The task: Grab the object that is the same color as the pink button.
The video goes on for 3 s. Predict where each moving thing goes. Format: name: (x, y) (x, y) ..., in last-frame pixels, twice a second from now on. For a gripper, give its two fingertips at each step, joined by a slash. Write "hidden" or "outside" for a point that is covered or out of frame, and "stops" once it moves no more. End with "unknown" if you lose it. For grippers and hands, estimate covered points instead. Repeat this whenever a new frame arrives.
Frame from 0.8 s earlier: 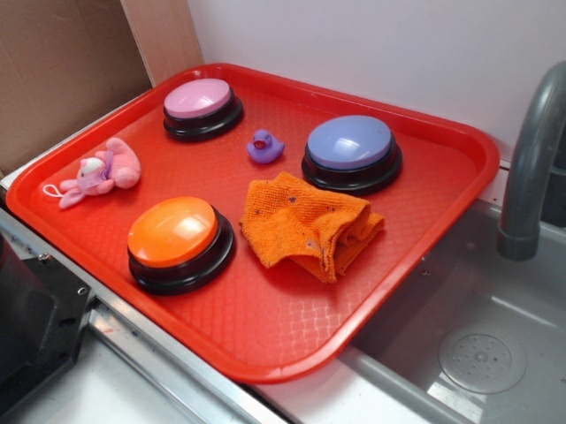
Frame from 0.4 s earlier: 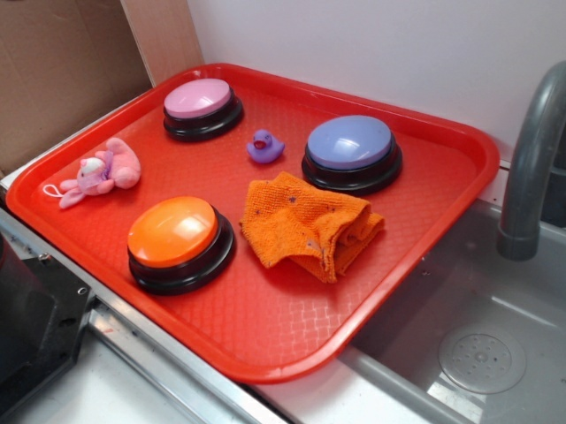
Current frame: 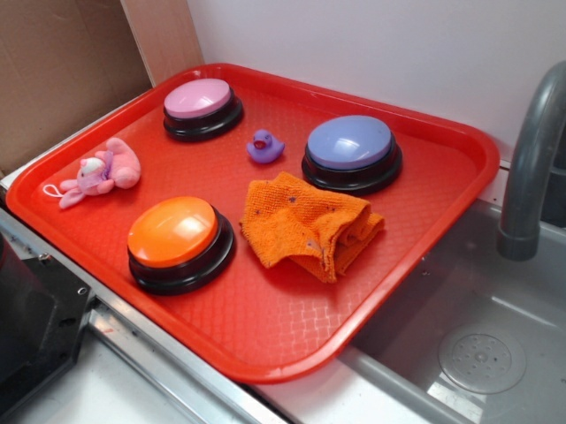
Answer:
pink plush bunny: (103, 172) (103, 172) (103, 172) (103, 172) (103, 172) (103, 174) (111, 158)
robot's right gripper: outside outside (58, 50)/(59, 78) (70, 123)/(76, 151) (95, 149)/(102, 181) (96, 166)/(103, 197) (107, 177)/(114, 198)

